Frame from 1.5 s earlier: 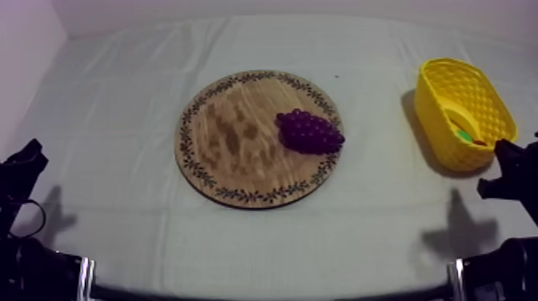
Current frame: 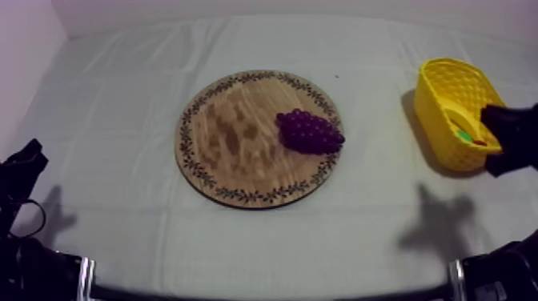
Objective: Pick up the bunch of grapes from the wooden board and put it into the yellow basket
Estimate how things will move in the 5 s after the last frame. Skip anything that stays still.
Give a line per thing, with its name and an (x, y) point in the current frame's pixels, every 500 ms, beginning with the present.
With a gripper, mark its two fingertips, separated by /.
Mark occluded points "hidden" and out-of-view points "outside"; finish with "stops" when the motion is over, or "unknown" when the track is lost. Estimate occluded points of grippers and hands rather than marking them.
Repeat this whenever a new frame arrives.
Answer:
purple grape bunch: (309, 132) (309, 132) (309, 132) (309, 132) (309, 132) (309, 132) (310, 132) (310, 133) (311, 109) (313, 70) (315, 31)
robot's right gripper: (489, 114)/(489, 114) (439, 29)/(440, 28) (364, 31)/(364, 31) (355, 48)/(355, 48) (350, 68)/(350, 34) (335, 96)/(344, 47) (318, 124)/(335, 79) (309, 146)/(330, 104) (302, 156)/(322, 119) (302, 145)/(319, 117) (306, 78)/(323, 50)

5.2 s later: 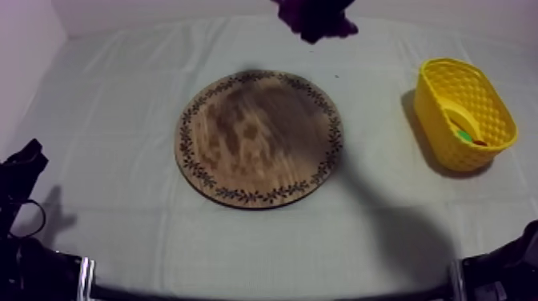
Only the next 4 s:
purple grape bunch: (315, 15) (366, 11) (438, 41) (485, 82) (484, 109) (462, 123) (457, 127) stops
robot's right gripper: (311, 38)/(330, 10) (345, 18)/outside (431, 50)/(456, 33) (487, 105)/(513, 97) (476, 106)/(503, 100) (453, 109)/(490, 100) (478, 84)/(504, 78) (507, 90)/(511, 89) (505, 118)/(505, 118)

